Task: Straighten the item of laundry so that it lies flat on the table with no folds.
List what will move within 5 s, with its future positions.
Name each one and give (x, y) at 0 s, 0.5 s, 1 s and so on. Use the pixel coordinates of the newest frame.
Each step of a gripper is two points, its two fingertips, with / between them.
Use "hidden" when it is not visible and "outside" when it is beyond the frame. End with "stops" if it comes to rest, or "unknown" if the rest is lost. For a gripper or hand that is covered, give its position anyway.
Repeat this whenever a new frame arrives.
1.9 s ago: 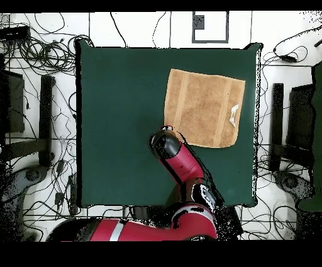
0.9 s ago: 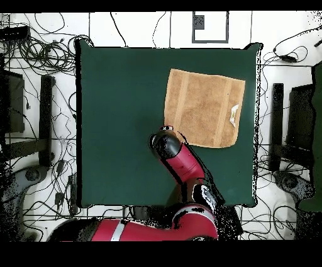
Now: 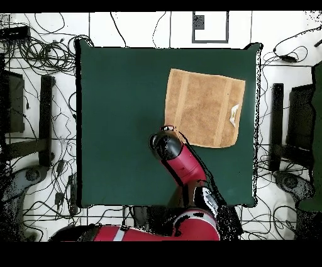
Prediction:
gripper: (171, 137)/(171, 137) (172, 136)/(172, 136) (177, 136)/(177, 136) (176, 135)/(176, 135) (178, 137)/(178, 137) (181, 138)/(181, 138) (178, 137)/(178, 137) (177, 137)/(177, 137) (174, 137)/(174, 137) (173, 139)/(173, 139) (176, 140)/(176, 140)

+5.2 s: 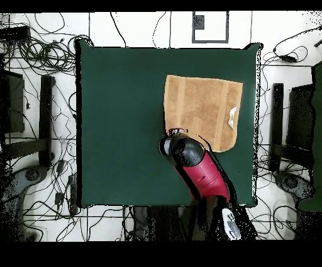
gripper: (177, 140)/(177, 140) (178, 135)/(178, 145) (183, 134)/(182, 144) (186, 129)/(187, 139) (205, 113)/(208, 123) (238, 97)/(241, 107) (245, 93)/(248, 104) (236, 89)/(240, 99) (239, 85)/(243, 96) (243, 89)/(247, 100) (246, 93)/(250, 104)

